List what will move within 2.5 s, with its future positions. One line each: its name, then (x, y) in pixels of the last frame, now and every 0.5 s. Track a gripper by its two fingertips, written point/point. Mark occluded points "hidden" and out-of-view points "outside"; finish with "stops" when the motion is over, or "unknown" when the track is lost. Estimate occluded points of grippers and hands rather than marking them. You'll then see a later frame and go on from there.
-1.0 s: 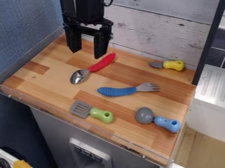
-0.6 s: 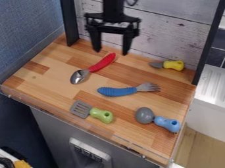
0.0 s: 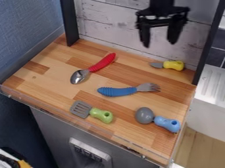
black robot gripper: (147, 47)/(172, 44) (164, 54)/(191, 54) (164, 73)/(190, 74) (163, 88)/(187, 89) (165, 92)/(184, 92) (174, 94)/(179, 93)

